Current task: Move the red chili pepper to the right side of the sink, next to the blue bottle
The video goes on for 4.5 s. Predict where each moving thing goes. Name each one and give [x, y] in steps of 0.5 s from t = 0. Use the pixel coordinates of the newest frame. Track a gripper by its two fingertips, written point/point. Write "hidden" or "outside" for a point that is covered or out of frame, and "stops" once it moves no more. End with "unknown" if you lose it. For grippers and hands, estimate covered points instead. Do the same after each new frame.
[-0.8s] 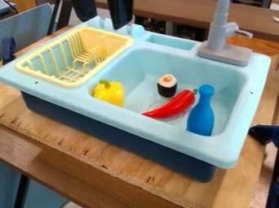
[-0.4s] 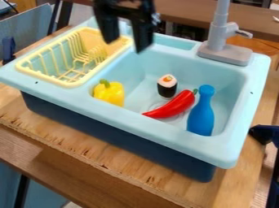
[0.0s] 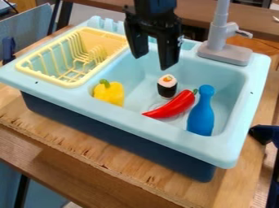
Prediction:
red chili pepper: [174, 106] [174, 106] [174, 106] [174, 106] [174, 106] [170, 106] [169, 96] [182, 104] [193, 108] [195, 111]
blue bottle: [201, 115] [201, 115] [201, 115] [201, 115] [201, 115] [201, 115] [201, 115] [207, 116] [202, 113] [201, 115]
black robot gripper: [141, 56]/[168, 67] [135, 82]/[160, 94] [133, 94]/[159, 108] [142, 89]/[167, 105] [150, 102]/[174, 117] [151, 109]/[168, 119] [153, 107]/[164, 115] [164, 114]/[176, 122] [175, 117]/[187, 124] [170, 115]/[189, 127]

